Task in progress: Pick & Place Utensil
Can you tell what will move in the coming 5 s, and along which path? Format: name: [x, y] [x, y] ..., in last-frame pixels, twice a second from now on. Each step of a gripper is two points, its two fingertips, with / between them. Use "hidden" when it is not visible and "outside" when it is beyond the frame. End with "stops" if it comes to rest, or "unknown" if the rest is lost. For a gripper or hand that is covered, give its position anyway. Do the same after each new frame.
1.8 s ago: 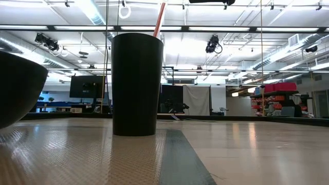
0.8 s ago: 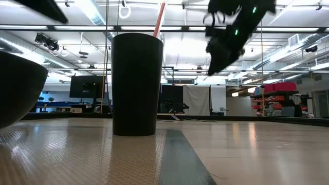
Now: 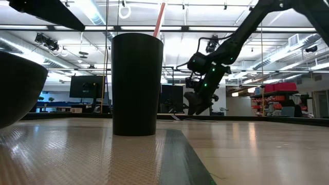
iridescent metal fork: [191, 119] [191, 119] [198, 120] [204, 120] [206, 121] [208, 121] [208, 121] [207, 112] [203, 70] [196, 46] [189, 26]
robot's left gripper: [85, 31]/[85, 30] [102, 37]/[104, 39] [98, 41]/[101, 43] [98, 42]/[101, 43] [99, 42]/[101, 43] [98, 42]/[99, 44] [99, 43]/[99, 43] [95, 13]/[94, 10] outside [140, 2]/outside [158, 14]/[162, 1]
robot's right gripper: [188, 116]/[196, 115] [197, 122]/[202, 120] [204, 123]/[206, 122] [226, 126]/[227, 126] [227, 124]/[228, 123] [206, 121]/[208, 121] [207, 125]/[209, 125] [209, 121]/[209, 121] [203, 67]/[203, 67] [189, 26]/[189, 26] [187, 25]/[187, 25]

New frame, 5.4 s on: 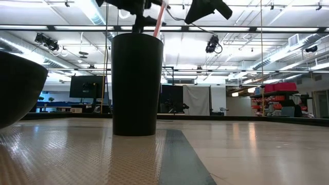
iridescent metal fork: [188, 23] [182, 28] [176, 27] [142, 20] [107, 13] [84, 8] hidden hidden hidden hidden hidden
robot's left gripper: [165, 23]/[169, 9] [171, 28]/[175, 14] [171, 27]/[173, 21] [166, 25]/[166, 24] [119, 14]/[119, 13] outside outside outside outside outside outside
robot's right gripper: [187, 24]/[187, 24] [182, 30]/[182, 29] [182, 29]/[181, 29] [179, 25]/[177, 22] outside outside outside outside outside outside outside

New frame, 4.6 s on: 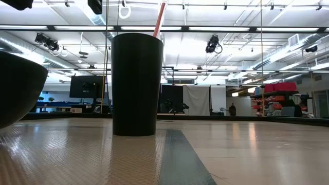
iridescent metal fork: hidden hidden hidden hidden [126, 2] [126, 3] [123, 1] hidden [38, 18] [20, 29] [8, 39]
robot's left gripper: outside outside outside outside outside outside outside outside [95, 9]/[95, 9] [66, 19]/[66, 18] [58, 28]/[57, 27]

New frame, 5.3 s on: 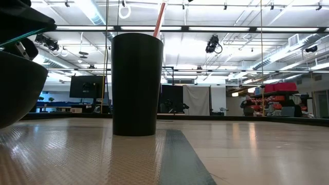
iridescent metal fork: [6, 42] [4, 42] [5, 43] [19, 54] [25, 61] [34, 67] [40, 71] [42, 73] [43, 75] [40, 72] [40, 72]
black bowl: [8, 88] [3, 84] [4, 84] [7, 88] stops
robot's left gripper: [56, 28]/[55, 26] [52, 28]/[51, 26] [54, 29]/[52, 26] [67, 43]/[65, 39] [72, 49]/[70, 45] [73, 59]/[69, 52] [69, 68]/[61, 56] [67, 54]/[52, 34] [69, 30]/[52, 7] [73, 30]/[59, 11] [78, 33]/[67, 15]
robot's right gripper: outside outside outside outside outside outside outside outside [195, 13]/[199, 18] [186, 62]/[189, 62] [181, 100]/[186, 100]

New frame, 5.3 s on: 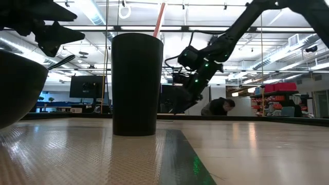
silver metal spoon: [152, 119] [152, 119] [152, 119] [158, 119] [172, 119] stops
robot's right gripper: [174, 113]/[179, 113] [170, 116]/[174, 114] [171, 120]/[172, 115] [180, 122]/[179, 117] [174, 110]/[178, 107] [178, 122]/[186, 121] [196, 125]/[202, 124] [173, 113]/[182, 113] [175, 124]/[182, 124] [178, 126]/[180, 126] [179, 121]/[180, 121]

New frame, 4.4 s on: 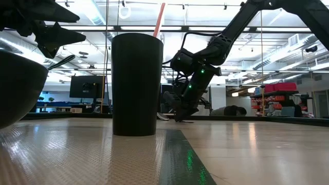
silver metal spoon: [172, 119] [173, 119] [177, 110] [205, 121] [207, 122] [207, 122] [205, 104] [204, 85] [201, 65] [194, 34] [188, 21]
robot's left gripper: [86, 38]/[80, 21] [86, 38]/[80, 22] [92, 46]/[88, 31] [93, 46]/[88, 31] [93, 46]/[88, 31] [93, 46]/[88, 31] [93, 46]/[88, 30] [94, 41]/[89, 24] [113, 31]/[110, 11] [135, 13]/outside [153, 20]/[158, 3]
robot's right gripper: [178, 125]/[180, 125] [178, 124]/[180, 124] [179, 111]/[180, 111] [215, 126]/[216, 125] [213, 126]/[217, 125] [197, 124]/[202, 124] [199, 126]/[203, 126] [203, 122]/[203, 122] [202, 68]/[202, 67] [195, 25]/[194, 24] [186, 21]/[186, 20]

